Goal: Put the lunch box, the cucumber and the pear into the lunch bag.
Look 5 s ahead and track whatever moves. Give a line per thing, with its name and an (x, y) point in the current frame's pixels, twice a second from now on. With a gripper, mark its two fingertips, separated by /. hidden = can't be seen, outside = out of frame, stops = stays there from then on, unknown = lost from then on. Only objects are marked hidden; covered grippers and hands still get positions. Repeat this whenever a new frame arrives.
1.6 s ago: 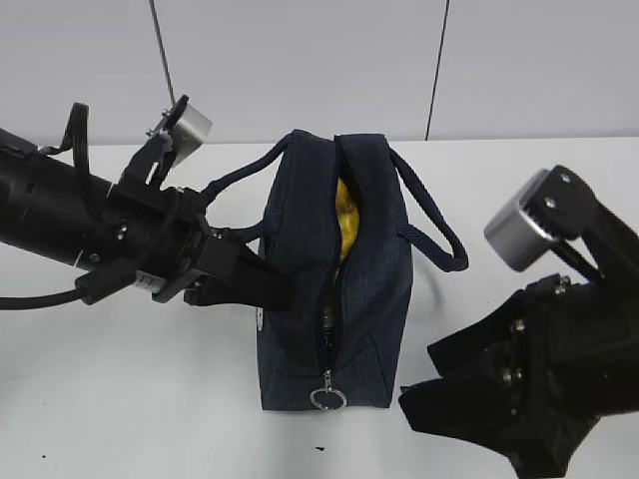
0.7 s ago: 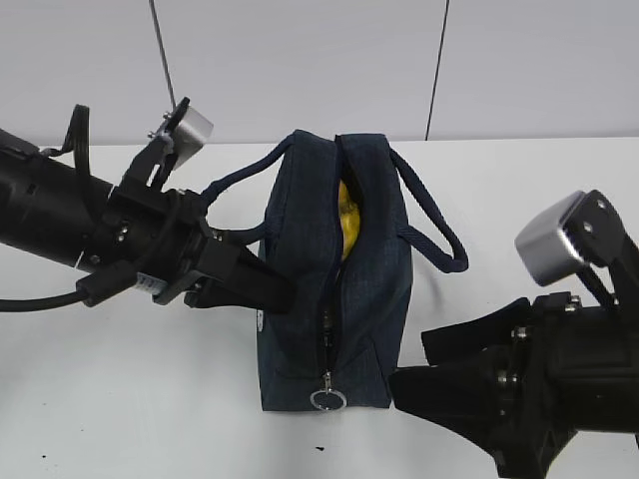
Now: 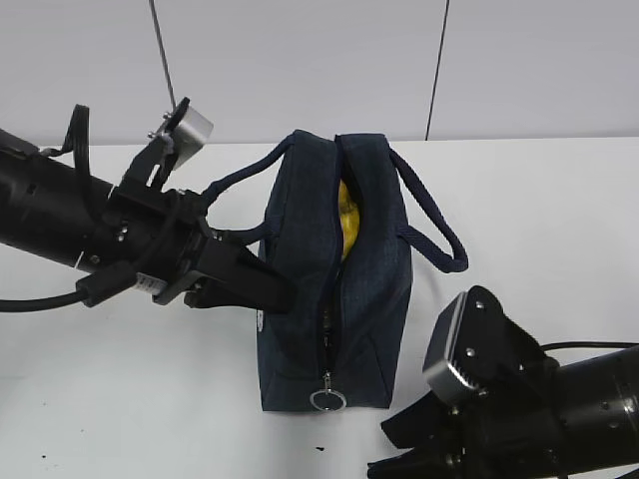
robot's left gripper: (295, 298)/(295, 298) (295, 298)/(295, 298) (295, 298)/(295, 298) (295, 298)/(295, 298) (296, 296)/(296, 296) (296, 296)/(296, 296) (296, 296)/(296, 296) (296, 296)/(296, 296) (294, 295)/(300, 295) (285, 305)/(305, 308) (273, 321)/(292, 330)
robot's right gripper: outside/(385, 438) (352, 461)/(363, 423) (335, 435)/(347, 401) (322, 438)/(333, 403) (316, 427)/(324, 402) (306, 419)/(307, 415) (306, 419)/(307, 419) (312, 433)/(312, 433) (313, 409)/(314, 408) (313, 390)/(314, 390) (311, 350)/(311, 349)

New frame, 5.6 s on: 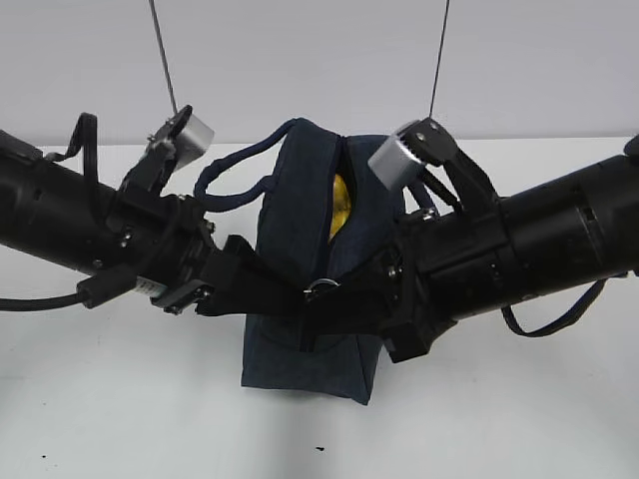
navy lunch bag: (324, 258) (322, 262) (322, 264) (322, 268) (322, 273) (323, 277) (325, 280) (326, 281) (326, 283) stops
robot's left gripper: (277, 300)/(300, 304) (287, 316)/(295, 317) (287, 321)/(288, 322) (283, 333)/(284, 334) (282, 344)/(283, 345) (281, 346)/(282, 347) (280, 354)/(281, 354) (280, 357)/(281, 357) (249, 356)/(272, 359) (216, 185)/(251, 167) (267, 135)/(305, 117)
robot's right gripper: (308, 316)/(309, 316) (305, 296)/(305, 296) (304, 253)/(304, 252) (329, 214)/(329, 214) (323, 177)/(324, 176) (328, 163)/(329, 163) (377, 109)/(377, 109) (369, 111)/(369, 111) (365, 113)/(366, 113) stops

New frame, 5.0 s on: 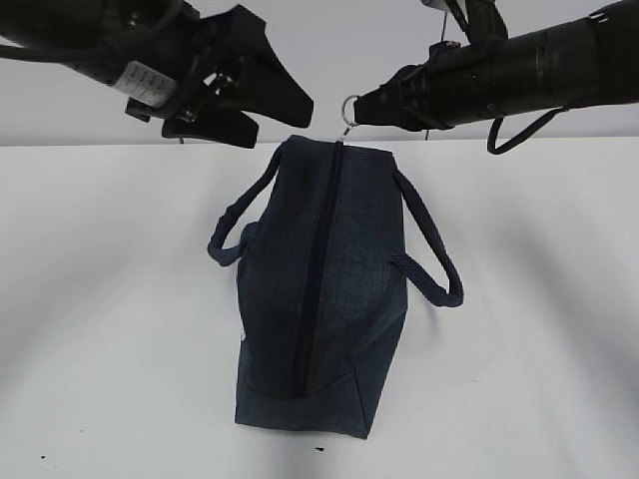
navy lunch bag: (323, 285) (318, 285) (310, 285) (306, 285) (311, 278) (311, 272) (312, 265) (313, 259) (296, 265) (285, 266) (279, 263)
robot's left gripper: (267, 135)/(305, 117) (283, 180)/(312, 172) (294, 180)/(296, 179) (294, 182)/(296, 182) (305, 169)/(308, 169) (314, 158)/(316, 158) (313, 141)/(315, 141) (331, 149)/(333, 149) (312, 140)/(332, 134) (267, 83)/(290, 81) (143, 35)/(173, 39)
robot's right gripper: (360, 114)/(361, 114) (359, 114)/(360, 114) (358, 117)/(359, 117) (357, 116)/(358, 116) (357, 135)/(358, 135) (358, 164)/(359, 164) (357, 167)/(358, 167) (383, 139)/(392, 139) (390, 116)/(414, 113) (443, 110)/(469, 99) (524, 85)/(560, 75)

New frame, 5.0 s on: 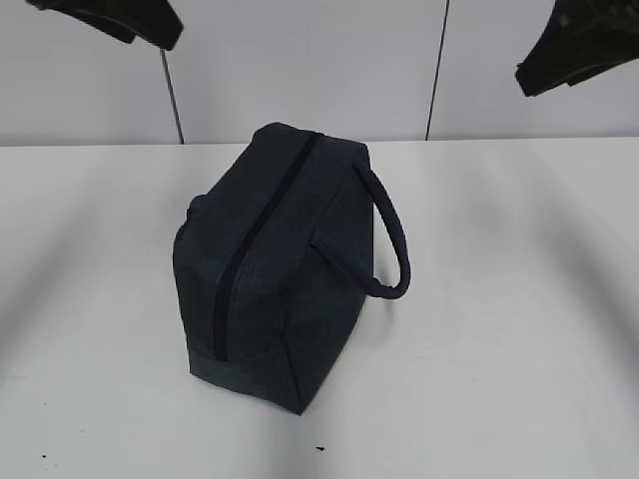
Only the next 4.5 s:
robot's left gripper: (143, 35)/(173, 39) outside outside stops
robot's right gripper: (524, 85)/(560, 75) outside outside stops

